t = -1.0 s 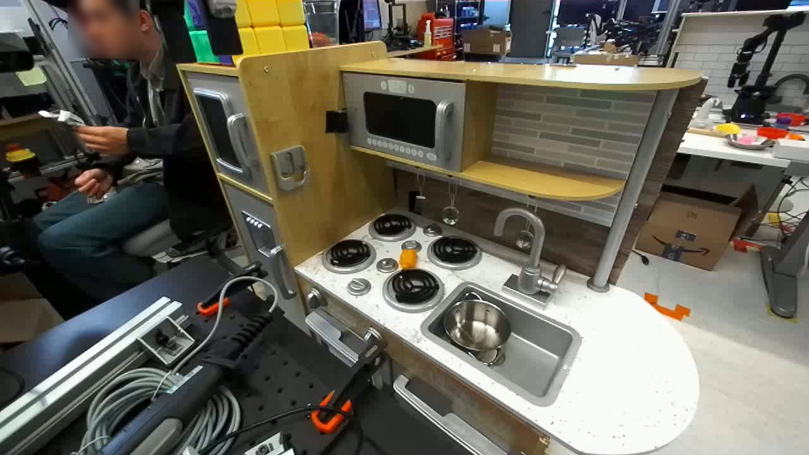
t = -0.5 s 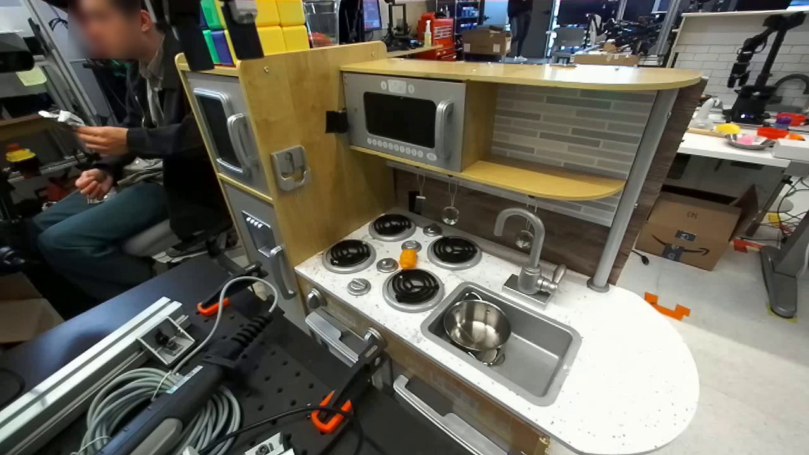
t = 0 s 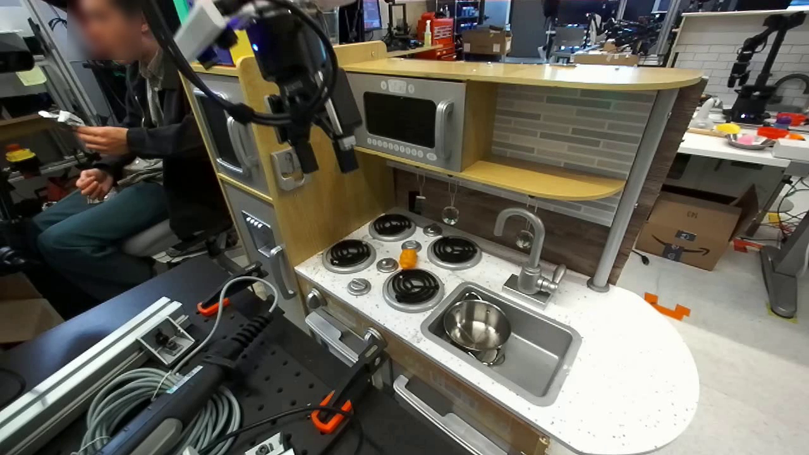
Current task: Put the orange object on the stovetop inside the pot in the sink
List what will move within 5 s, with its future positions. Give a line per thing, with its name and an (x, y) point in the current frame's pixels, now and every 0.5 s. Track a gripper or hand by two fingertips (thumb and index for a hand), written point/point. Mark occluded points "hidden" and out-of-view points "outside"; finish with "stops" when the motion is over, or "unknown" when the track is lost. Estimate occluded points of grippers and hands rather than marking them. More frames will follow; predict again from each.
snack in silver wrapper: (64, 119) (64, 119) (64, 119) (63, 119) (63, 119) (62, 119) (61, 119) (63, 119) (76, 124) (92, 118) (97, 85)
human hand on the left: (94, 177)/(78, 186) (92, 177)/(77, 187) (91, 177)/(76, 187) (90, 177)/(76, 187) (90, 179)/(77, 191) (90, 182)/(79, 197) (90, 186)/(81, 203) (74, 188)/(60, 200) (72, 142)/(62, 152) (80, 117)/(69, 121) (89, 89)/(81, 87)
human hand on the right: (78, 128)/(72, 133) (78, 128)/(72, 133) (78, 128)/(72, 133) (78, 128)/(72, 133) (78, 128)/(72, 132) (77, 128)/(71, 132) (76, 128)/(71, 131) (78, 127)/(73, 132) (90, 130)/(85, 135) (102, 121)/(95, 126) (106, 89)/(97, 89)
gripper: (352, 171)/(316, 172) (381, 206)/(349, 202) (412, 206)/(364, 200) (386, 223)/(336, 215) (397, 226)/(353, 216) (402, 237)/(369, 226) (416, 247)/(385, 244) (429, 239)/(392, 242) (429, 259)/(395, 257) (421, 263)/(390, 257) (415, 258)/(385, 251)

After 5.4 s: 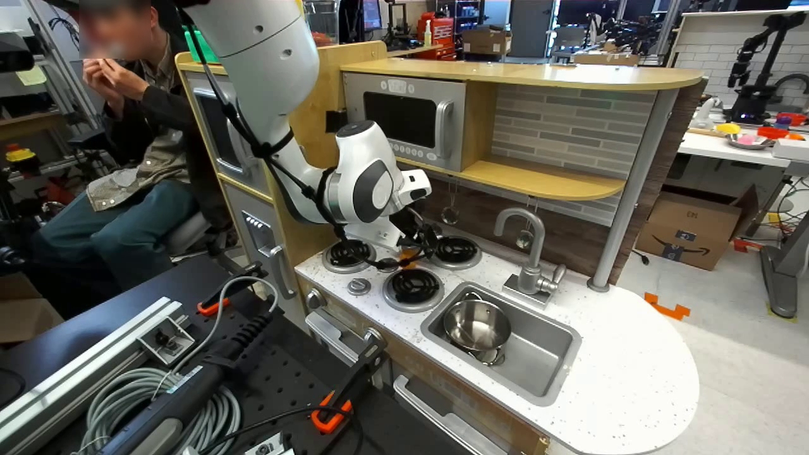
orange toy food: (408, 259) (411, 259) (412, 257) (413, 256) (413, 257) (435, 261) (466, 287) (467, 314) (475, 335) stops
snack in silver wrapper: (101, 58) (107, 51) (103, 54) (90, 67) (58, 85) hidden hidden hidden hidden hidden hidden
human hand on the left: (96, 67)/(91, 59) (97, 63)/(92, 56) (95, 65)/(89, 57) (82, 74)/(74, 66) (58, 95)/(47, 92) (62, 183)/(48, 192) (68, 209)/(45, 222) (96, 167)/(95, 179) (128, 114)/(137, 119) (131, 104)/(137, 112) (128, 101)/(129, 114)
human hand on the right: (109, 63)/(100, 59) (105, 58)/(96, 52) (104, 61)/(95, 57) (97, 74)/(88, 74) (72, 92)/(64, 100) (5, 113)/(0, 121) (17, 142)/(13, 152) (116, 136)/(108, 145) (128, 110)/(119, 116) (133, 114)/(130, 124) (136, 123)/(141, 138)
gripper: (429, 254)/(400, 246) (432, 268)/(403, 258) (424, 265)/(409, 260) (423, 265)/(419, 264) (425, 266)/(422, 265) (448, 272)/(445, 270) (486, 304)/(483, 302) (484, 335)/(482, 333) (482, 335)/(475, 330) (494, 335)/(475, 323) (486, 307)/(460, 294)

